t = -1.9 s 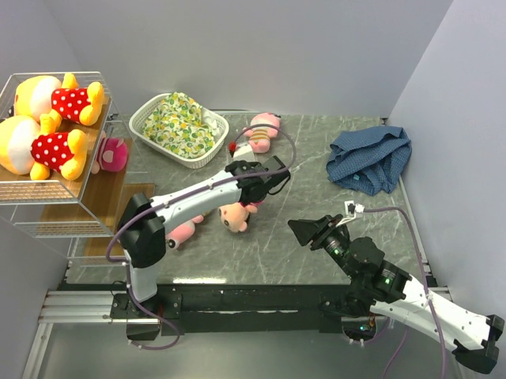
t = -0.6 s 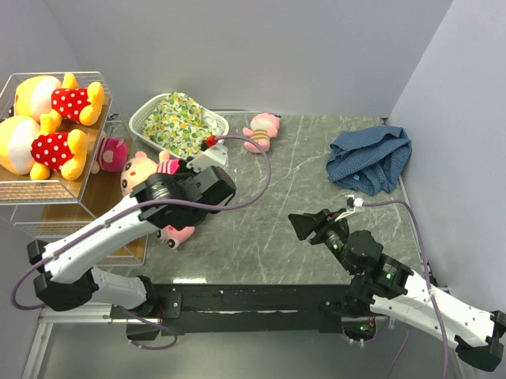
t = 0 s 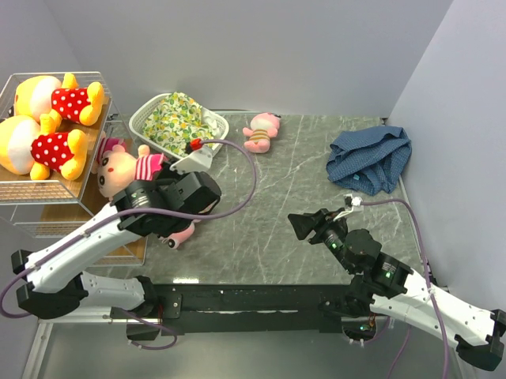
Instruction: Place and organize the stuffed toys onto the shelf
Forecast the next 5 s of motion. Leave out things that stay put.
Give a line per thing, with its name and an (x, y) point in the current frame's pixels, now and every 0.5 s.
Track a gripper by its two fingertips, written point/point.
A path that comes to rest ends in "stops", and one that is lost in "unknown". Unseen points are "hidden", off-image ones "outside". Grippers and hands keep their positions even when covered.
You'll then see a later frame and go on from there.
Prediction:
peach plush doll in magenta striped shirt: (127, 171) (111, 184) (88, 192) (79, 194) stops
pink plush with orange stripes: (184, 220) (184, 220) (184, 220) (184, 220) (184, 220) (184, 220) (183, 224) (180, 232) (187, 222) (192, 203) (177, 188)
robot's left gripper: (157, 174)/(157, 174) (137, 186)/(137, 186) (110, 190)/(111, 191) (99, 182)/(122, 193) (158, 164)/(181, 172) (198, 172)/(214, 170) (193, 190)/(205, 182) (189, 212)/(201, 202) (203, 202)/(203, 202) (204, 194)/(204, 194) (196, 182)/(196, 182)

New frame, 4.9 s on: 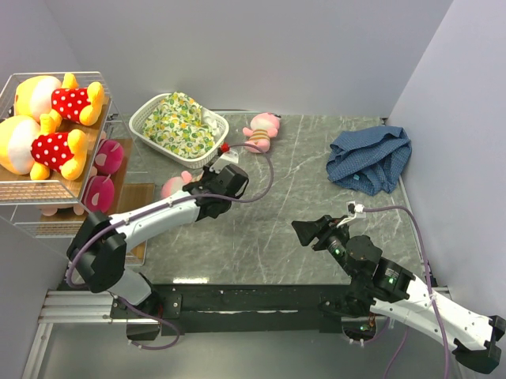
pink plush with orange stripes: (184, 189) (147, 187) (124, 194) stops
pink plush with orange stripes: (262, 133) (262, 133) (262, 133) (262, 133) (262, 133) (262, 133) (262, 133) (262, 133) (261, 133) (261, 145) (249, 179)
robot's left gripper: (202, 182)/(202, 182) (171, 178)/(171, 178) (147, 188)/(147, 188) (141, 185)/(141, 185) (141, 178)/(153, 187) (166, 159)/(191, 169) (195, 157)/(218, 161) (203, 160)/(223, 165) stops
robot's right gripper: (293, 222)/(307, 222) (293, 222)/(307, 222) (294, 221)/(308, 221) (297, 220)/(310, 220) (298, 221)/(313, 221) (290, 207)/(308, 208) (269, 158)/(289, 163) (253, 135)/(270, 144) (256, 137)/(271, 146) (264, 151)/(264, 151) (266, 184)/(266, 184)

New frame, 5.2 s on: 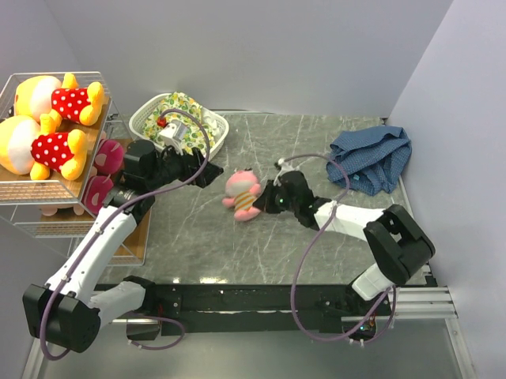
pink plush with orange stripes: (243, 194) (235, 209) (238, 212) (237, 211) (236, 209) (235, 206) (234, 205) (233, 203) (196, 204) (161, 197) (140, 201)
robot's left gripper: (204, 161)/(222, 170) (227, 178)/(243, 193) (243, 195)/(255, 208) (252, 222)/(261, 233) (247, 231)/(257, 242) (243, 223)/(255, 236) (242, 220)/(251, 231) (242, 214)/(242, 214) (211, 215)/(211, 215) (182, 204)/(182, 204) (161, 202)/(161, 202)
robot's right gripper: (255, 204)/(255, 204) (247, 218)/(258, 216) (278, 200)/(293, 201) (305, 195)/(320, 199) (305, 199)/(319, 203) stops

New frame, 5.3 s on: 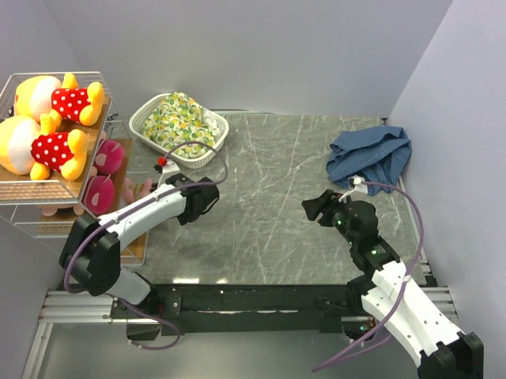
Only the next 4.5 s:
pink plush with orange stripes: (132, 205) (123, 215) hidden (114, 228) stops
robot's left gripper: (147, 209)/(147, 209) (139, 210)/(139, 210) (138, 215)/(139, 215) (130, 218)/(143, 218) (145, 192)/(167, 190) (211, 174)/(241, 176) (216, 177)/(240, 190) (212, 183)/(234, 195) (210, 183)/(232, 195) unknown
robot's right gripper: (304, 201)/(318, 204) (304, 204)/(318, 205) (307, 203)/(321, 204) (310, 202)/(326, 203) (310, 201)/(325, 202) (307, 188)/(328, 191) (311, 185)/(331, 187) stops

